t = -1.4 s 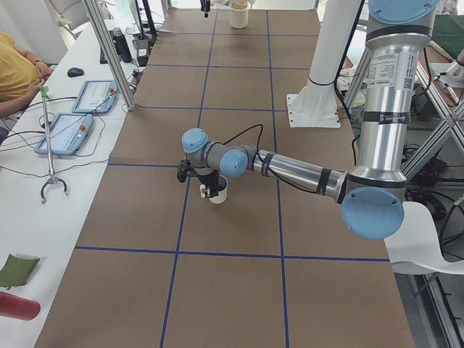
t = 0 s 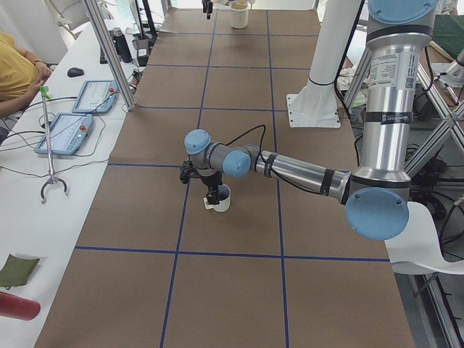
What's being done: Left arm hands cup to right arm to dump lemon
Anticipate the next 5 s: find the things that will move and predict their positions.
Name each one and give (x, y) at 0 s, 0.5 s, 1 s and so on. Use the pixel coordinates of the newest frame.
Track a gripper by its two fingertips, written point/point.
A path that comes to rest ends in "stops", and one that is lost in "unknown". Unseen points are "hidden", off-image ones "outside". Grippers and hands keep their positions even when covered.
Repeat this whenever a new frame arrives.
robot's left gripper: (217, 203)/(220, 187) (207, 198)/(212, 178) (189, 225)/(196, 203) (181, 234)/(188, 211) (180, 234)/(187, 211) (181, 236)/(188, 213) (183, 238)/(189, 215) (182, 238)/(189, 214) (189, 237)/(196, 214) (206, 238)/(211, 214) (202, 244)/(207, 220)
robot's right gripper: (209, 20)/(206, 14) (210, 17)/(208, 11) (213, 9)/(213, 3) (219, 4)/outside (220, 3)/outside (226, 8)/(225, 2) (230, 9)/(229, 4) stops

